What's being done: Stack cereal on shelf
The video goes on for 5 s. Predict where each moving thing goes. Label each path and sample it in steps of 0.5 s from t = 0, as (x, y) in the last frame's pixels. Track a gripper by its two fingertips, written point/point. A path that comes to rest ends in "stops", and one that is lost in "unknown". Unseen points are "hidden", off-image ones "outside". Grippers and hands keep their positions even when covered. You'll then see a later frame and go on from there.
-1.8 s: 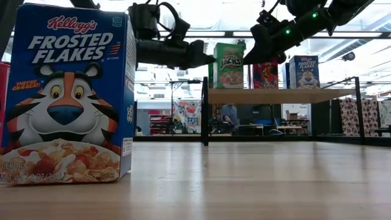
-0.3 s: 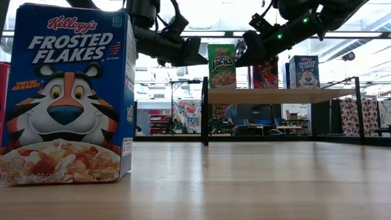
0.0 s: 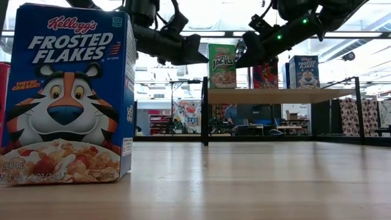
robot's left gripper: (207, 60)/(207, 60) (206, 60)/(206, 60) (201, 55)/(201, 55) (193, 55)/(193, 55) (193, 56)/(193, 56) (193, 56)/(193, 56) (180, 31)/(180, 31) outside outside stops
robot's right gripper: (234, 64)/(235, 64) (234, 65)/(234, 65) (238, 57)/(238, 57) (240, 43)/(240, 43) (237, 46)/(238, 46) (238, 47)/(238, 47) (241, 24)/(241, 24) outside outside outside outside

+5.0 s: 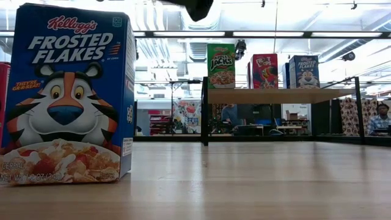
blue Frosted Flakes cereal box: (69, 95) (69, 95) (70, 95) (95, 81) (205, 22) (279, 18) (306, 37) (304, 37) (295, 32) (289, 36) (286, 46)
robot's right gripper: outside (103, 1)/(120, 40) (106, 11)/(118, 42) (110, 18)/(116, 36) outside outside (310, 19)/(310, 21) (310, 30)/(311, 32) (296, 17)/(296, 20) (287, 21)/(285, 23) (287, 26)/(284, 29)

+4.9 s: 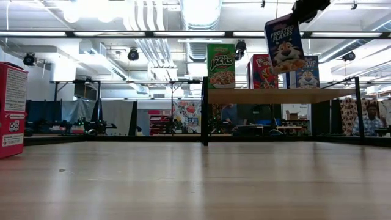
blue Frosted Flakes cereal box: (285, 44) (290, 54) (296, 65) (295, 65) (296, 66) (295, 67) (295, 68) (297, 68) (304, 67) (310, 67) (311, 67)
robot's right gripper: (287, 23)/(284, 27) (290, 42)/(288, 44) (290, 44)/(289, 46) (291, 49)/(289, 50) (292, 52)/(290, 51) (290, 54)/(289, 53) (284, 31)/(285, 32) (277, 45)/(277, 45) (288, 49)/(288, 49) (293, 41)/(293, 41) (313, 47)/(313, 47)

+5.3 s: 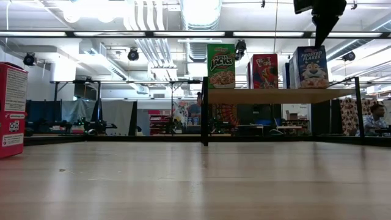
robot's right gripper: (315, 47)/(315, 47) (292, 43)/(292, 43) (293, 61)/(293, 61) (294, 55)/(294, 55) (305, 42)/(305, 42) (316, 48)/(316, 48) (317, 44)/(317, 44) (329, 49)/(329, 49) (317, 79)/(317, 79) (317, 80)/(317, 80) (307, 56)/(307, 56)

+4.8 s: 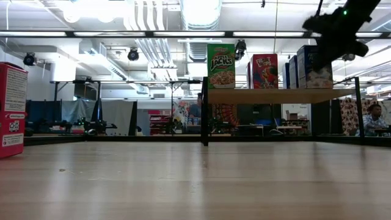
robot's right gripper: (313, 71)/(313, 71) (296, 38)/(296, 38) (289, 35)/(289, 35) (290, 48)/(290, 48) (294, 50)/(294, 50) (296, 52)/(296, 52) (298, 55)/(298, 55) stops

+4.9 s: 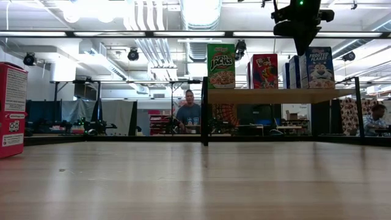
red Froot Loops cereal box: (6, 110) (6, 110) (6, 110) (6, 110) (6, 110) (6, 110) (6, 110) (5, 110) (5, 109) (60, 60) (149, 5)
robot's left gripper: outside outside outside outside (65, 28)/(65, 28) outside (0, 61)/outside outside outside (42, 50)/(31, 42) outside
robot's right gripper: (300, 56)/(300, 56) (286, 40)/(286, 40) (278, 10)/(278, 10) (290, 5)/(290, 5) outside outside outside outside outside outside outside

